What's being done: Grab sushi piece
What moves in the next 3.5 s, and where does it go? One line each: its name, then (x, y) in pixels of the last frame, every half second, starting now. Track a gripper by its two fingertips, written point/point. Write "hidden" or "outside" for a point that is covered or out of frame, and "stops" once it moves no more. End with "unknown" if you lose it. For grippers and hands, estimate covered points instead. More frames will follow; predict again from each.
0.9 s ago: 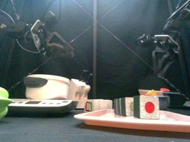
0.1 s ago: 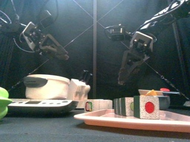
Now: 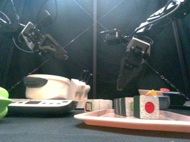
sushi piece with green centre: (130, 107) (130, 107) (130, 107) (130, 107) (130, 107) (130, 107) (130, 107) (126, 107)
right gripper: (120, 90)/(118, 88) (125, 98)/(123, 95) (124, 97)/(121, 95) (122, 98)/(120, 95) (122, 99)/(120, 96) (121, 101)/(119, 99) (119, 102)/(118, 99) (120, 97)/(118, 96)

